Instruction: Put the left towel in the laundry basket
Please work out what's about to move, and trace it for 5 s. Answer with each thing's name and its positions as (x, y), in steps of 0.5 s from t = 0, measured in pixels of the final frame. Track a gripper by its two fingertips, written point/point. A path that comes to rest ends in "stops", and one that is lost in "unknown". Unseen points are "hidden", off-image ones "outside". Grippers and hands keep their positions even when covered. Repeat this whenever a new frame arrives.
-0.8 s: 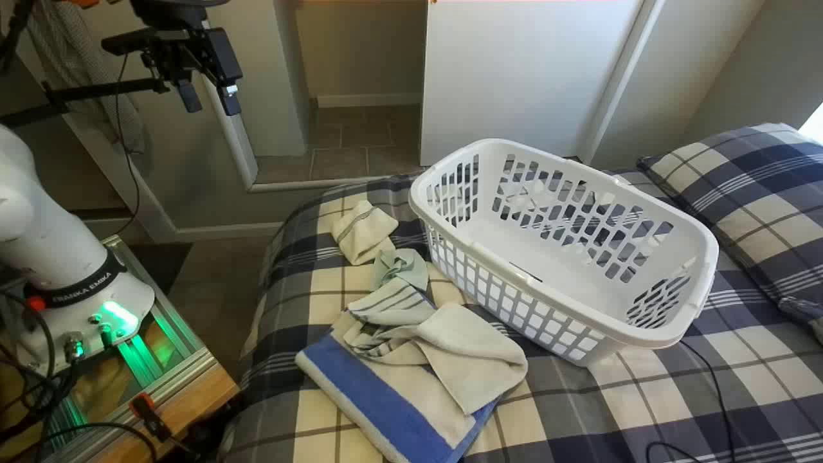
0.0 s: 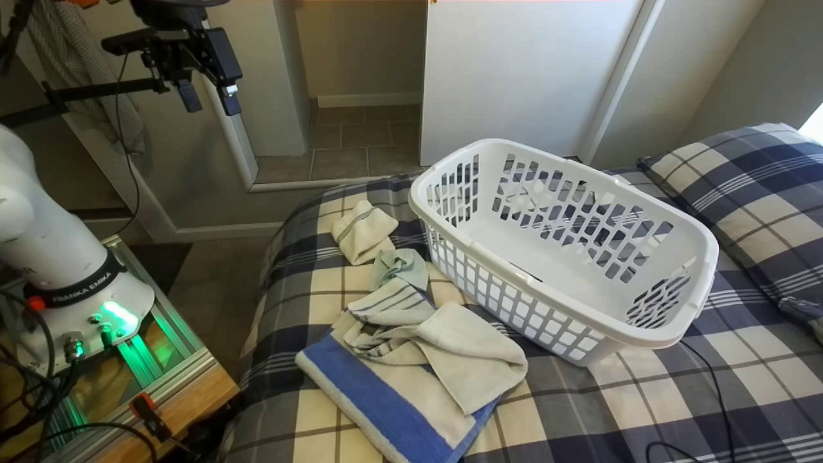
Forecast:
gripper: (234, 114)/(199, 112) (262, 126)/(231, 122) (300, 141)/(270, 136) (321, 150)/(293, 144) (339, 161)/(314, 155) (339, 167)/(315, 159) (339, 167)/(314, 159) (339, 185)/(316, 174) (348, 205)/(325, 193) (358, 221)/(337, 210) (362, 228)/(349, 222)

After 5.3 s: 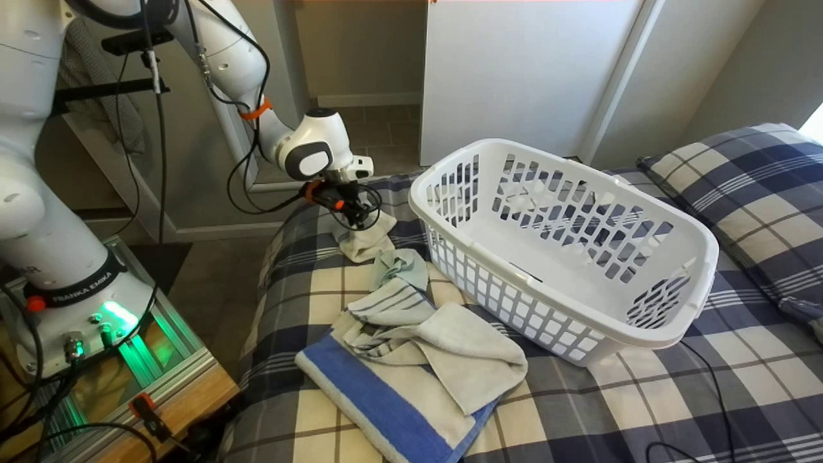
small cream towel with dark stripes: (364, 233) (364, 232) (370, 225) (386, 202) (402, 173) (407, 180) (446, 182) (509, 159) (528, 170) (528, 199) (522, 240)
gripper: (361, 228)/(353, 224) (354, 224)/(353, 223) (367, 209)/(365, 209) (391, 179)/(390, 179) (397, 152)/(396, 152) (397, 155)/(395, 155) (443, 159)/(442, 158) (508, 131)/(507, 131) (538, 128)/(538, 128) (518, 182)/(518, 181) (516, 179)/(512, 167)

